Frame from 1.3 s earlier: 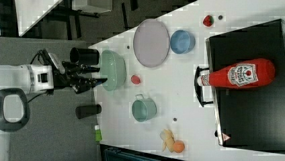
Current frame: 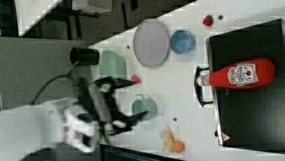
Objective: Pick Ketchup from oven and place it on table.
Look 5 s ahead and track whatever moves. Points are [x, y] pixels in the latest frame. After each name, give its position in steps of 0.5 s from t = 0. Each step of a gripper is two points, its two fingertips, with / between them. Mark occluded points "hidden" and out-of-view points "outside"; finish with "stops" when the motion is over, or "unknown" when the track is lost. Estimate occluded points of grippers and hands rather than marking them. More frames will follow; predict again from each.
red ketchup bottle: [240, 74] [240, 74] [240, 74] [240, 74] [241, 74] [216, 74] [167, 75] [119, 75] [109, 81] [137, 90] [150, 89]
black robot gripper: [135, 83]/[148, 112] [199, 79]/[206, 113] [229, 74]/[232, 109] [233, 70]/[235, 101] [236, 65]/[237, 92] [213, 64]/[215, 87] [164, 66]/[171, 86] [115, 69]/[128, 84] [105, 75]/[119, 89] [133, 84]/[144, 97] [138, 82]/[148, 95]

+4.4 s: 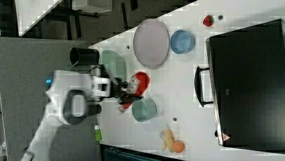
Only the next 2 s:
red ketchup bottle: [135, 90] [147, 89] [160, 89] [165, 88] [162, 87]
black robot gripper: [132, 85]/[143, 97] [137, 82]/[147, 96] [142, 80]/[152, 94] [122, 75]/[132, 91] [77, 68]/[90, 87]

